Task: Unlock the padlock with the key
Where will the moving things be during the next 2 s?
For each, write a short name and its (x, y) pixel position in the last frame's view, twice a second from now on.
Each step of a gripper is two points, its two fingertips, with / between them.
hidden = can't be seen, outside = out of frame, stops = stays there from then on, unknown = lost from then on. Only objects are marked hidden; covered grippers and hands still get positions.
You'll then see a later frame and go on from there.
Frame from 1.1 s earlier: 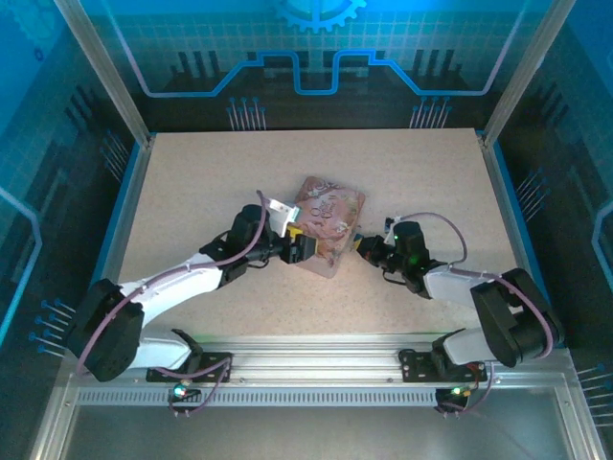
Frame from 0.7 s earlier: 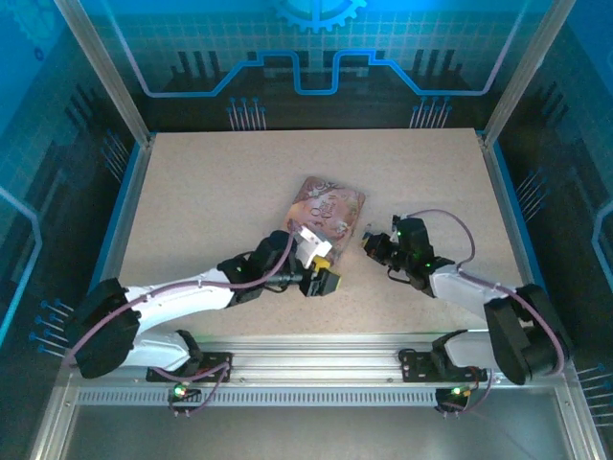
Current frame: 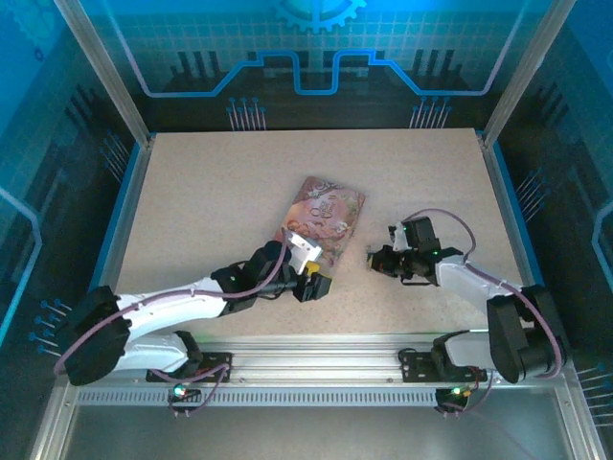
robot's left gripper: (318, 269)/(332, 280) (292, 254)/(310, 265) (220, 221)/(254, 224) (200, 222)/(233, 222) (201, 216)/(233, 216)
robot's right gripper: (372, 264)/(372, 264) (380, 251)/(397, 255) (414, 217)/(448, 226) (416, 224)/(449, 229) (397, 218)/(429, 215)

